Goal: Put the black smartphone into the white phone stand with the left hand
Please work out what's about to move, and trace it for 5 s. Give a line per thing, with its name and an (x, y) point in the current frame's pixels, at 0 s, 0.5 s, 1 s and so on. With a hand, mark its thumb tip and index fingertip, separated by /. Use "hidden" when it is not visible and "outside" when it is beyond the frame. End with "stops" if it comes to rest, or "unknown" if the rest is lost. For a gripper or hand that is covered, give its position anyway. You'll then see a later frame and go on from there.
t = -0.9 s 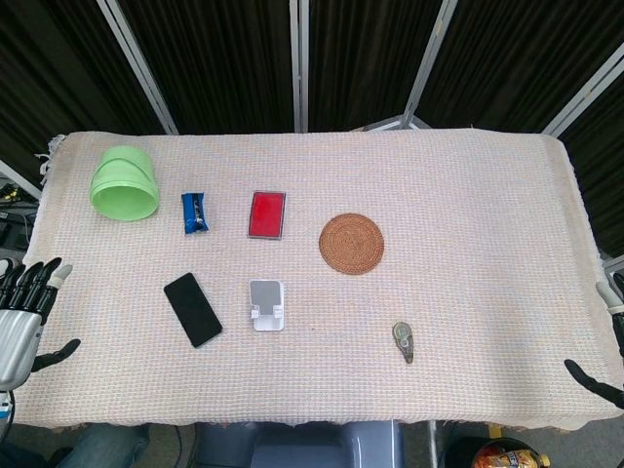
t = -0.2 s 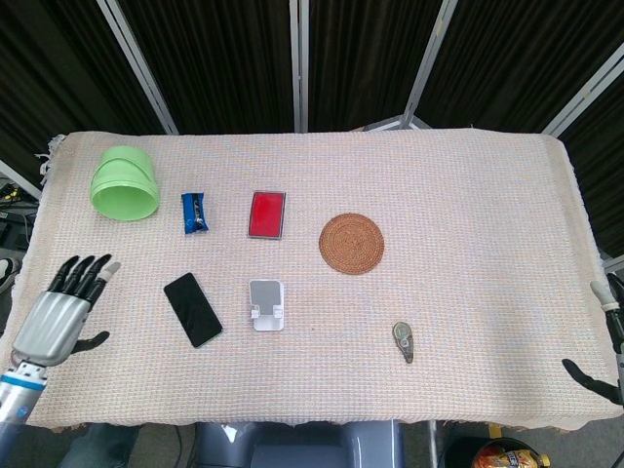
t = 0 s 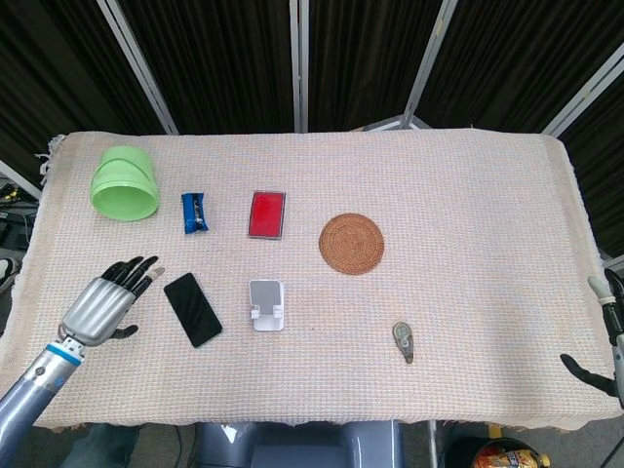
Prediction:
black smartphone: (193, 310) (193, 310) (193, 310) (195, 302) (204, 276) (232, 263) (255, 271) (264, 278) (265, 282) stops
left robot hand: (137, 328)/(163, 269) (170, 319)/(202, 289) (178, 317)/(214, 299) (183, 310)/(219, 296) (192, 283)/(229, 275) (215, 267)/(249, 256) (236, 273)/(270, 261) (244, 279)/(279, 270) (246, 282)/(282, 273) (246, 283)/(294, 275) (239, 285)/(286, 263)
right robot hand: (562, 356)/(590, 278) (570, 350)/(600, 274) (573, 349)/(604, 273) (574, 350)/(607, 273) (577, 353)/(612, 275) (585, 356)/(621, 278) (593, 357)/(622, 280) (596, 358)/(622, 281) (597, 358)/(622, 281) (598, 359)/(622, 282) (595, 364)/(622, 287)

